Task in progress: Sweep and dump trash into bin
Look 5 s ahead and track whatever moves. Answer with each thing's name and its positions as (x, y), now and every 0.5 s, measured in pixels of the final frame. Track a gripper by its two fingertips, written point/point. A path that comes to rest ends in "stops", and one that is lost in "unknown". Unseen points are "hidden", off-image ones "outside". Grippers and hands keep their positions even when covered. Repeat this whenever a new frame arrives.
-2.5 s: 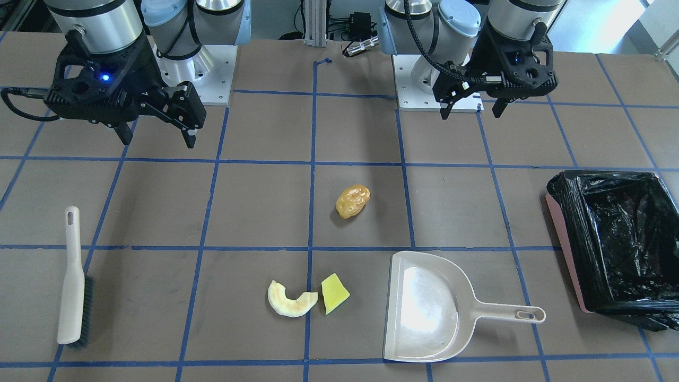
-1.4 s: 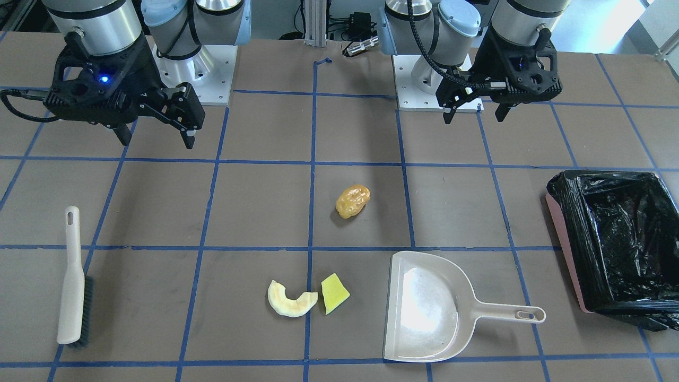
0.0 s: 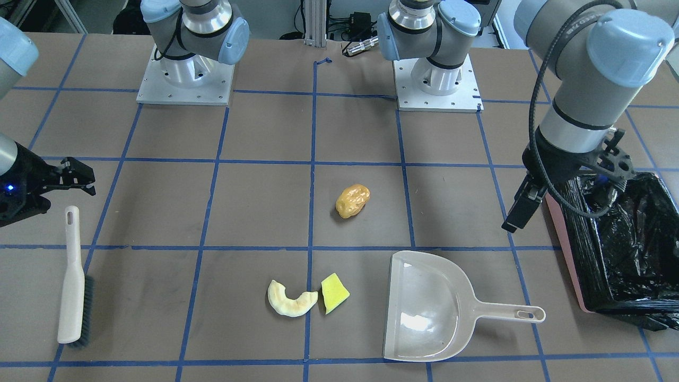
white hand brush: (73, 284) (73, 284) (76, 284) (87, 284) (89, 283) (83, 278) (128, 273) (183, 271) (240, 272) (303, 287) (354, 295)
white plastic dustpan: (438, 308) (438, 308) (438, 308) (438, 308) (438, 310) (442, 317) (442, 313) (431, 305) (422, 298) stops
pale curved melon slice: (291, 301) (291, 301) (291, 301) (291, 301) (291, 301) (291, 301) (291, 301) (291, 301) (295, 303) (333, 314) (384, 316)
yellow and green sponge piece: (334, 293) (334, 293) (334, 293) (334, 293) (334, 293) (334, 293) (334, 293) (334, 293) (336, 293) (354, 293) (385, 288)
robot's left gripper: (523, 197)/(509, 230) (526, 248)/(528, 290) (512, 288)/(520, 333) (502, 298)/(508, 342) (500, 307)/(503, 332) (503, 314)/(505, 329) (502, 304)/(504, 320) (485, 298)/(485, 313) stops
robot's right gripper: (92, 192)/(46, 208) (98, 223)/(56, 239) (97, 225)/(59, 240) (88, 230)/(71, 237) (85, 231)/(73, 236) (86, 223)/(73, 225) (132, 214)/(120, 214) (199, 207)/(187, 205) (260, 215)/(249, 214) (322, 229)/(311, 228) (371, 233)/(359, 233)

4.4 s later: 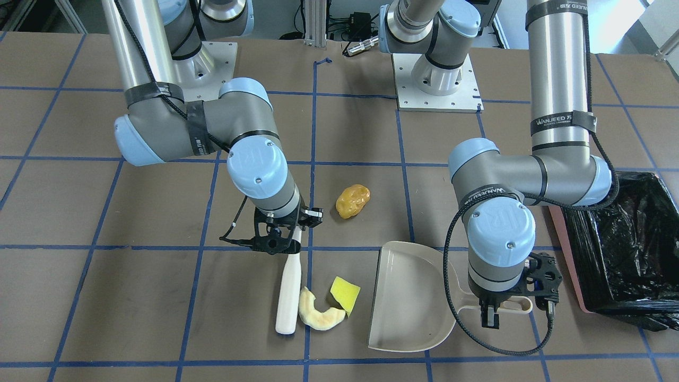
white hand brush: (289, 284) (340, 293) (362, 293) (322, 277) (286, 260) (296, 219) (307, 183) (335, 192) (361, 202) (386, 213) (358, 208)
white plastic dustpan: (423, 298) (423, 298) (424, 297) (428, 293) (431, 287) (431, 252) (431, 219) (424, 215) stops
golden brown potato: (352, 201) (352, 201) (352, 201) (352, 201) (352, 201) (352, 201) (353, 201) (361, 205) (381, 206) (406, 206) (404, 206)
pale curved melon slice: (319, 313) (370, 316) (405, 316) (409, 312) (412, 306) (413, 271) (413, 239) (407, 233) (411, 235) (420, 240) (420, 240)
yellow and green sponge piece: (345, 294) (376, 290) (398, 286) (400, 283) (402, 279) (404, 247) (406, 218) (399, 214) (408, 216) (424, 221) (422, 221)
robot's left gripper: (487, 297)/(487, 313) (488, 297)/(488, 313) (488, 297)/(488, 313) (488, 295)/(488, 311) (495, 288)/(495, 303) (503, 250)/(503, 264) (487, 217)/(487, 229) (478, 208)/(479, 219) (474, 208)/(475, 219) stops
robot's right gripper: (304, 226)/(293, 225) (361, 232)/(350, 232) (380, 237)/(368, 237) (347, 225)/(335, 225) (307, 197)/(295, 194) (315, 162)/(305, 157) (346, 134)/(338, 128) (366, 140)/(357, 136) (383, 159)/(373, 158) (389, 161)/(379, 162) (374, 155)/(363, 155)

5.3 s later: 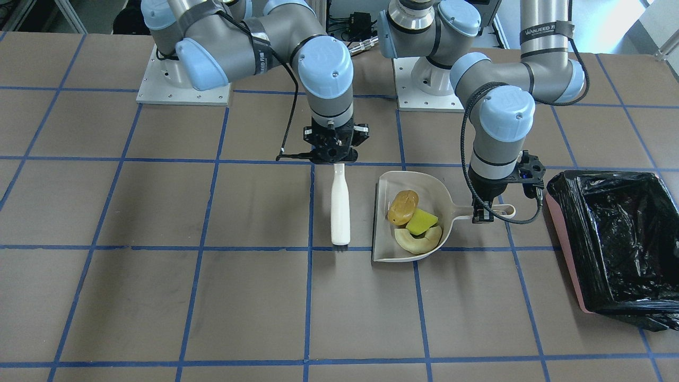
white hand brush: (339, 204) (242, 220) (144, 235) (64, 252) (58, 274) (58, 284) (64, 284) (70, 284) stops
white plastic dustpan: (422, 215) (481, 212) (541, 209) (598, 208) (649, 213) (675, 215) hidden hidden hidden hidden hidden
golden brown potato: (402, 207) (460, 204) (518, 200) (576, 198) (633, 204) (649, 205) (626, 201) (603, 198) stops
pale curved melon slice: (419, 241) (480, 241) (540, 241) (599, 241) (650, 243) (668, 245) (652, 247) (636, 248) (626, 255) (617, 262) (609, 267)
yellow and green sponge piece: (421, 222) (482, 220) (542, 218) (601, 218) (652, 224) (667, 230) (646, 235) (626, 241) (629, 241) (632, 240) (635, 240)
robot's left gripper: (475, 210)/(476, 222) (498, 205)/(499, 219) (575, 203)/(579, 218) (678, 197)/outside outside outside outside outside outside outside outside
robot's right gripper: (343, 148)/(333, 148) (259, 138)/(247, 138) (147, 152)/(133, 151) (75, 203)/(61, 204) (73, 230)/(60, 230) (82, 228)/(69, 228) (86, 230)/(73, 230) (88, 233)/(75, 233) (93, 236)/(61, 236) (63, 207)/(11, 205) (8, 135)/outside

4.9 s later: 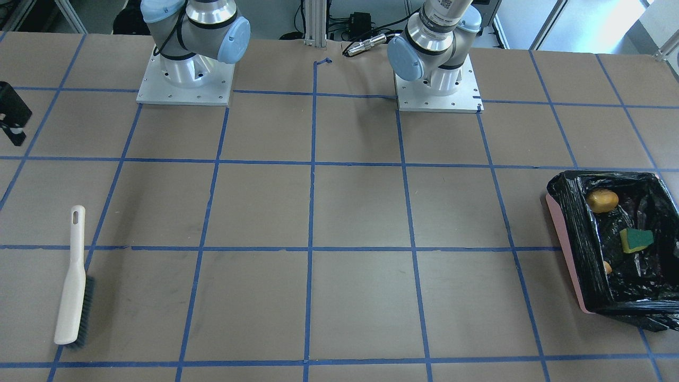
white plastic dustpan: hidden hidden (662, 284) (611, 283) (561, 283) (515, 283) (485, 287) (456, 291) (431, 295) stops
robot's left gripper: outside outside outside outside (668, 269)/(673, 286) (585, 276)/(590, 293) (526, 290)/(529, 306) (507, 294)/(509, 310) (496, 293)/(498, 309) (483, 295)/(483, 310) (481, 297)/(480, 312)
robot's right gripper: (20, 144)/outside (14, 124)/outside (98, 121)/(36, 111) (153, 124)/(96, 114) (155, 150)/(98, 140) (157, 157)/(101, 147) (169, 149)/(112, 143) (187, 147)/(131, 144) stops

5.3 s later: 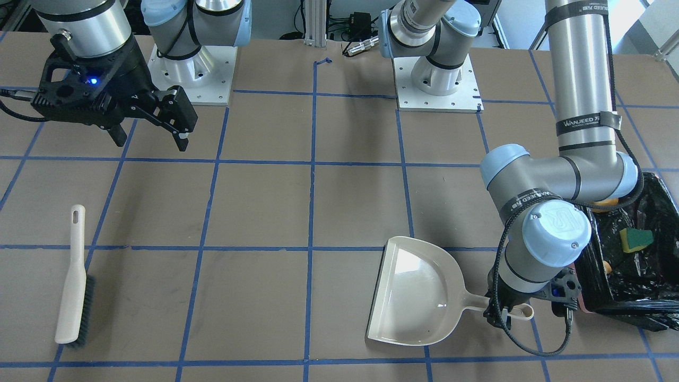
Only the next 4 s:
white plastic dustpan: (425, 294) (428, 299) (431, 304) (434, 309) stops
robot's left gripper: (489, 301)/(488, 316) (491, 304)/(492, 320) (491, 304)/(492, 320) (497, 304)/(500, 323) (503, 301)/(506, 322) (526, 285)/(518, 309) (541, 269)/(514, 290) (518, 254)/(482, 275) (500, 234)/(458, 247)

